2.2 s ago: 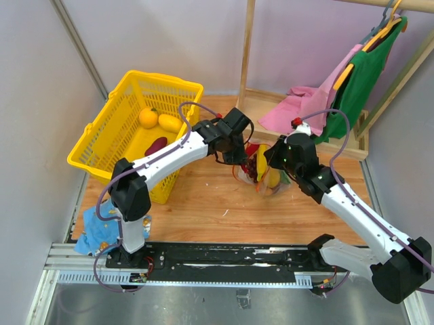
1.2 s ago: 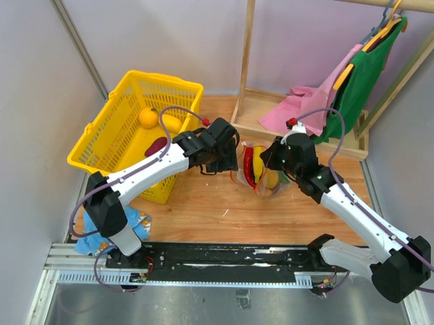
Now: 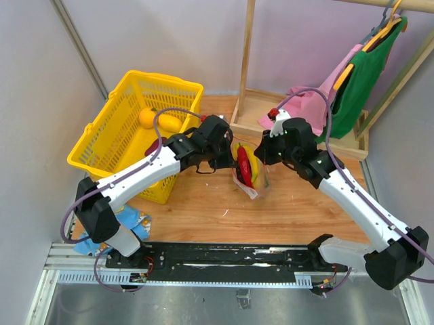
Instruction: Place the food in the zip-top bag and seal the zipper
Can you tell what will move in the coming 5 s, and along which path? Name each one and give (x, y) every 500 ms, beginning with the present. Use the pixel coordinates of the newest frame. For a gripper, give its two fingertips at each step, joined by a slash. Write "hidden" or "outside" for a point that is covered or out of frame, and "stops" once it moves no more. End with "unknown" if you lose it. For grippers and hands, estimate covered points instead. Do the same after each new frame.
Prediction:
clear zip-top bag with orange zipper: (250, 169) (246, 171) (240, 175) (234, 179) (233, 179) (232, 179) (232, 180) (234, 182) (240, 182) stops
red chili pepper: (244, 166) (243, 167) (242, 170) (240, 173) (238, 172) (237, 172) (236, 173) (240, 174) (247, 173) (247, 175) (247, 177)
yellow banana: (251, 163) (248, 167) (241, 169) (235, 170) (234, 170) (232, 169) (231, 169) (231, 171) (231, 170) (233, 172) (235, 174)
dark purple grapes: (241, 174) (239, 173) (233, 182) (228, 188) (227, 188) (227, 188) (227, 188) (229, 186) (234, 185) (236, 187) (237, 189)
round yellow fruit: hidden hidden hidden (207, 178) (205, 178) (204, 179) (205, 179) (208, 181) (217, 183) (219, 186) (221, 189)
robot's left gripper: (236, 165)/(236, 165) (235, 168)/(235, 168) (236, 172)/(236, 172) (233, 170)/(233, 170) (233, 171)/(233, 171) (232, 172)/(232, 172) (231, 173)/(231, 173) (228, 170)/(232, 168) (205, 158)/(219, 159) (206, 167)/(217, 179) (215, 164)/(221, 181)
robot's right gripper: (254, 153)/(254, 153) (248, 157)/(249, 157) (247, 158)/(250, 156) (246, 174)/(263, 161) (245, 194)/(259, 177) (242, 191)/(257, 174) (242, 186)/(247, 179) (253, 181)/(253, 181) (266, 178)/(266, 178) stops

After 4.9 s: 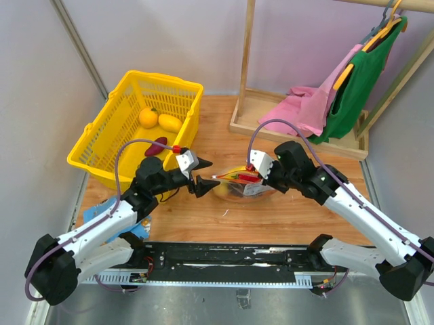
clear zip-top bag with orange zipper: (243, 184) (243, 183) (245, 183) (245, 186) (239, 191) (237, 193) (234, 195) (233, 196) stops
red chili pepper: (247, 177) (248, 175) (248, 175) (248, 178) (246, 185) (246, 187) (245, 188) stops
yellow banana: (235, 174) (235, 172) (237, 171) (237, 175) (227, 181) (226, 182) (224, 184) (223, 185) (221, 187) stops
dark purple grapes: (237, 189) (237, 188) (239, 187) (237, 189) (230, 192) (228, 193) (227, 195) stops
round yellow fruit: (221, 189) (222, 188) (224, 188) (218, 190) (210, 187) (208, 189) (206, 192) (205, 193) (203, 195) stops
robot's left gripper: (213, 165)/(220, 182) (218, 171)/(223, 186) (219, 177)/(221, 184) (221, 180)/(221, 180) (222, 179)/(222, 179) (221, 182)/(221, 182) (220, 183)/(220, 183) (220, 182)/(220, 182) (219, 179)/(222, 185) (223, 184)/(223, 184) (223, 185)/(223, 185)
robot's right gripper: (269, 180)/(269, 180) (269, 178)/(269, 178) (269, 176)/(269, 176) (269, 177)/(271, 173) (246, 178)/(249, 166) (220, 177)/(221, 168) (215, 180)/(216, 172) (220, 178)/(220, 177) (220, 180)/(220, 179) (220, 181)/(220, 181) (219, 180)/(219, 175)

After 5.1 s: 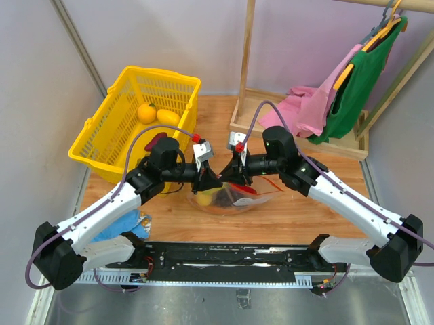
clear zip-top bag with orange zipper: (231, 196) (231, 195) (229, 194) (227, 192) (227, 188) (229, 190) (234, 190) (240, 197) (254, 198) stops
red chili pepper: (243, 188) (243, 189) (241, 190) (238, 186) (237, 179) (237, 179) (242, 179) (257, 190) (273, 190) stops
yellow banana: (220, 188) (219, 186) (217, 184) (215, 182) (215, 176) (215, 178) (221, 178) (241, 191) (259, 198) stops
dark purple grapes: (227, 197) (226, 197) (222, 196) (221, 194) (220, 189) (222, 191) (228, 192) (241, 200) (258, 200) stops
round yellow fruit: (204, 198) (203, 196) (201, 195) (199, 194) (199, 189) (201, 193) (207, 194) (222, 209) (240, 215) stops
watermelon slice: hidden hidden hidden hidden hidden hidden hidden (223, 197) (234, 196) stops
robot's left gripper: (223, 185)/(223, 185) (222, 183)/(222, 183) (221, 181)/(221, 181) (217, 176)/(217, 176) (210, 169)/(210, 169) (205, 171)/(205, 171) (210, 164)/(211, 164) (209, 136)/(221, 141) (163, 120)/(189, 121) (124, 139)/(150, 136) (94, 154)/(118, 152)
robot's right gripper: (219, 179)/(219, 176) (222, 177)/(222, 176) (228, 178)/(228, 176) (240, 180)/(240, 179) (260, 179)/(261, 178) (276, 181)/(277, 180) (279, 182)/(280, 181) (281, 175)/(282, 175) (284, 161)/(297, 162) (306, 161)/(334, 163) (330, 178)/(360, 183)

